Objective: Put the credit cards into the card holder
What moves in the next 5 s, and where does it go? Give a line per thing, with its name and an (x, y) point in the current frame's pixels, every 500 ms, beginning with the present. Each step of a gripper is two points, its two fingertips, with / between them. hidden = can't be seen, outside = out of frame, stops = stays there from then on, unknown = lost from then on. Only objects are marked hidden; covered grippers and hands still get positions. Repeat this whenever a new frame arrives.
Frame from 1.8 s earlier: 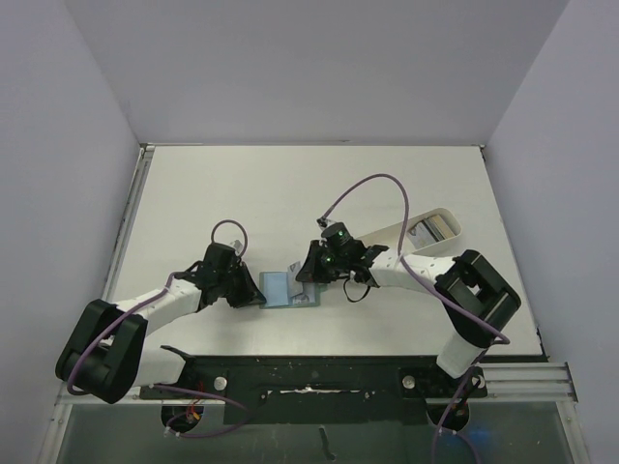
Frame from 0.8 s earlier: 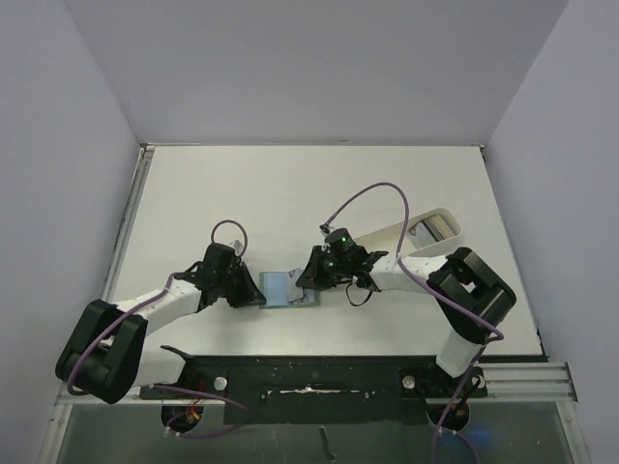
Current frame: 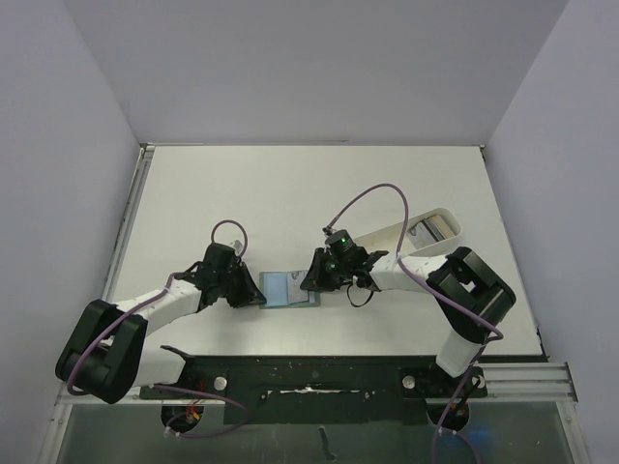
silver credit card: (300, 286) (297, 286) (295, 285) (293, 286) (293, 287) (292, 287) (292, 288) (291, 288) (284, 289) stops
robot's left gripper: (266, 300)/(266, 300) (266, 300)/(266, 300) (266, 300)/(266, 300) (266, 300)/(266, 300) (266, 300)/(266, 300) (266, 300)/(266, 300) (267, 301)/(267, 301) (268, 301)/(268, 301) (270, 301)/(270, 301) (269, 299)/(269, 299) (270, 282)/(274, 279)
robot's right gripper: (302, 287)/(303, 288) (300, 286)/(302, 286) (298, 284)/(300, 285) (296, 286)/(298, 287) (298, 289)/(300, 289) (296, 288)/(298, 288) (292, 284)/(303, 286) (291, 283)/(305, 285) (277, 285)/(291, 287) (282, 286)/(292, 287) (291, 284)/(294, 285)

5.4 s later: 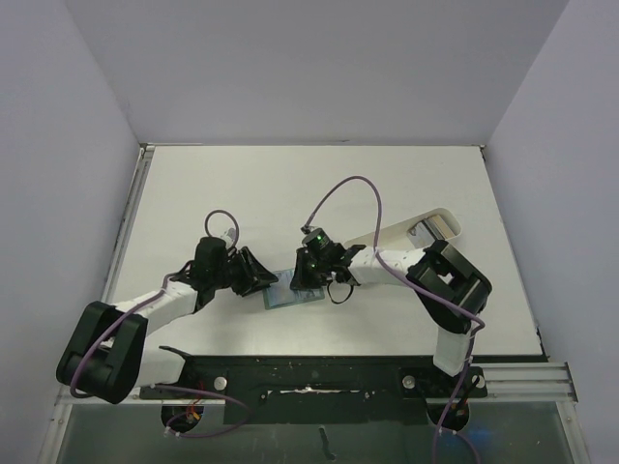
green card holder with clear sleeves: (294, 287) (294, 287) (293, 287) (292, 286) (284, 285) (274, 284) stops
silver credit card: (281, 289) (281, 289) (281, 286) (281, 283) (277, 281) (271, 280) (276, 280) (284, 281) stops
robot's left gripper: (271, 283)/(277, 279) (271, 285)/(277, 281) (272, 285)/(277, 281) (278, 279)/(279, 278) (273, 282)/(273, 282) (264, 275)/(264, 275) (273, 274)/(277, 272) (278, 271)/(287, 267) (259, 257)/(277, 256) (247, 262)/(268, 261) (246, 263)/(268, 262)
robot's right gripper: (292, 286)/(293, 286) (292, 287)/(292, 287) (292, 287)/(292, 287) (289, 287)/(289, 287) (285, 286)/(290, 286) (303, 277)/(315, 277) (319, 260)/(334, 259) (363, 242)/(383, 245) (410, 238)/(433, 240) (429, 240)/(453, 240) (428, 231)/(453, 230)

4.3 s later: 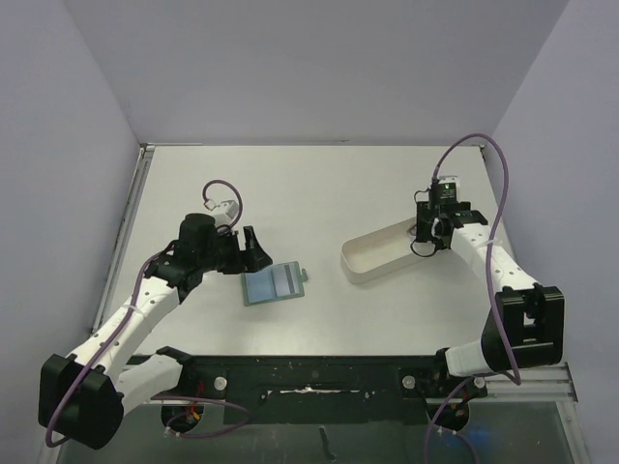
green card holder with clear sleeves: (274, 283) (274, 283) (274, 283) (274, 283) (274, 283) (274, 283) (274, 283) (274, 283) (274, 283) (279, 283) (288, 284)
silver credit card: (284, 280) (284, 280) (284, 280) (284, 280) (284, 280) (284, 280) (284, 280) (284, 280) (284, 280) (290, 281) (300, 282)
silver credit card: (421, 235) hidden hidden hidden hidden hidden hidden hidden hidden hidden (305, 246)
long white tray: (400, 246) (400, 246) (400, 246) (400, 246) (402, 245) (405, 244) (408, 242) (410, 241) stops
robot's left gripper: (249, 261)/(270, 260) (246, 263)/(268, 262) (246, 263)/(268, 262) (245, 262)/(267, 262) (244, 262)/(266, 261) (244, 262)/(266, 261) (233, 267)/(260, 263) (237, 276)/(252, 270) (242, 276)/(251, 273) (249, 278)/(256, 275) (264, 276)/(269, 274)
robot's right gripper: (428, 237)/(452, 238) (427, 239)/(451, 238) (424, 226)/(450, 224) (414, 237)/(443, 231) (422, 236)/(447, 230) (429, 233)/(442, 230) (431, 231)/(432, 231) (425, 228)/(425, 228) (403, 222)/(403, 222) (349, 225)/(349, 225) (307, 243)/(307, 243)

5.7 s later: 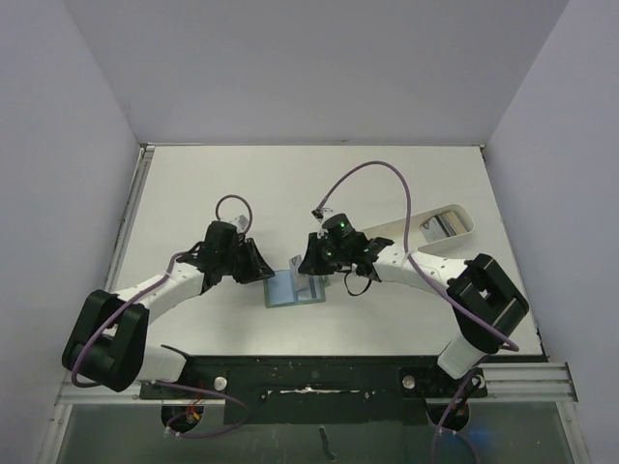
silver credit card: (300, 272) (302, 275) (305, 279) (304, 280) (302, 280) (302, 283) stops
robot's left gripper: (271, 275)/(274, 274) (272, 290)/(272, 290) (273, 290)/(273, 290) (273, 290)/(273, 290) (273, 290)/(273, 290) (272, 290)/(272, 290) (271, 293)/(271, 293) stops
robot's right gripper: (300, 270)/(300, 270) (303, 271)/(303, 271) (305, 278)/(305, 278) (305, 278)/(305, 278) (302, 278)/(302, 278) (301, 280)/(301, 280) (304, 282)/(304, 282) (305, 285)/(305, 285) (308, 283)/(308, 283) (305, 285)/(305, 285) (300, 284)/(300, 284)

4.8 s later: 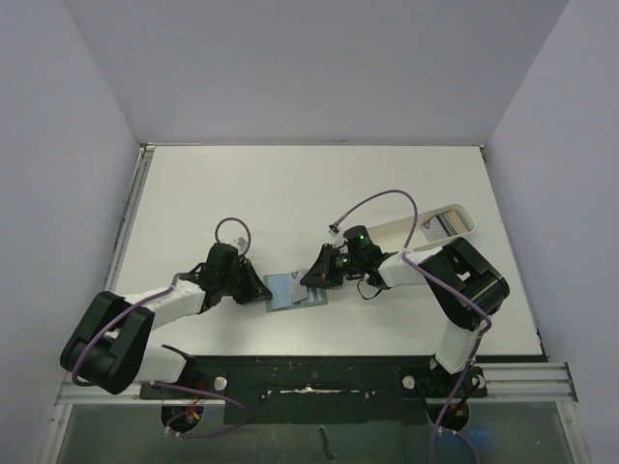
silver credit card: (299, 286) (300, 287) (300, 287) (299, 289) (300, 290) (299, 290) (294, 292) (288, 294) stops
robot's left gripper: (272, 296)/(272, 296) (272, 296)/(272, 296) (273, 297)/(273, 297) (273, 297)/(273, 297) (274, 298)/(274, 298) (276, 300)/(276, 300) (276, 300)/(276, 300) (276, 300)/(276, 300) (271, 299)/(273, 299) (261, 278)/(274, 275) (253, 263)/(276, 261)
robot's right gripper: (301, 283)/(301, 283) (303, 287)/(303, 287) (303, 288)/(304, 288) (300, 285)/(305, 286) (294, 286)/(305, 287) (291, 286)/(308, 286) (283, 288)/(299, 287) (281, 290)/(292, 289) (287, 285)/(301, 283) (342, 245)/(359, 245) (419, 229)/(438, 231)

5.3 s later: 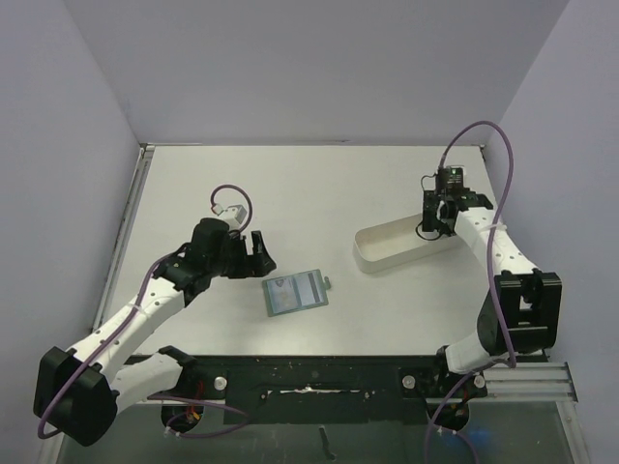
robot's right gripper: (434, 229)/(457, 230) (432, 229)/(457, 227) (439, 233)/(459, 231) (442, 232)/(459, 230) (433, 230)/(460, 227) (433, 231)/(459, 227) (439, 229)/(454, 227) (445, 227)/(450, 227) (442, 225)/(443, 225) (430, 225)/(431, 225) (413, 215)/(413, 215)

